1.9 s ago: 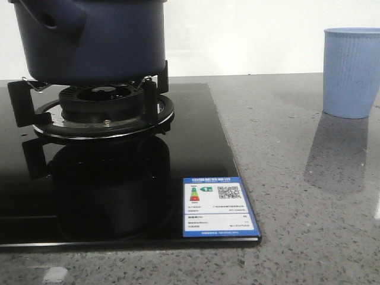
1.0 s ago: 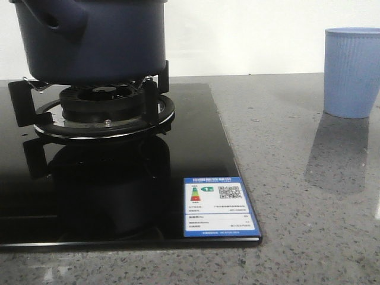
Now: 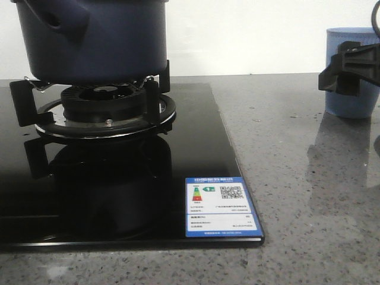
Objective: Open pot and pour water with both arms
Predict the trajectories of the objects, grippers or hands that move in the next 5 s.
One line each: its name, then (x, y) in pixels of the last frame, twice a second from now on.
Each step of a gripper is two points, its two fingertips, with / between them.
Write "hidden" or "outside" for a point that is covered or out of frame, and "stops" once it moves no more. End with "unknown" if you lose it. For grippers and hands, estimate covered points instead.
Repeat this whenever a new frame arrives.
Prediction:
light blue ribbed cup: (353, 73) (346, 57) (340, 40) (335, 27) hidden hidden hidden hidden hidden hidden hidden
black right gripper: (321, 83)/(359, 78) (315, 67)/(355, 62) (310, 52)/(351, 45) (305, 39)/(348, 32) outside outside outside outside outside outside outside

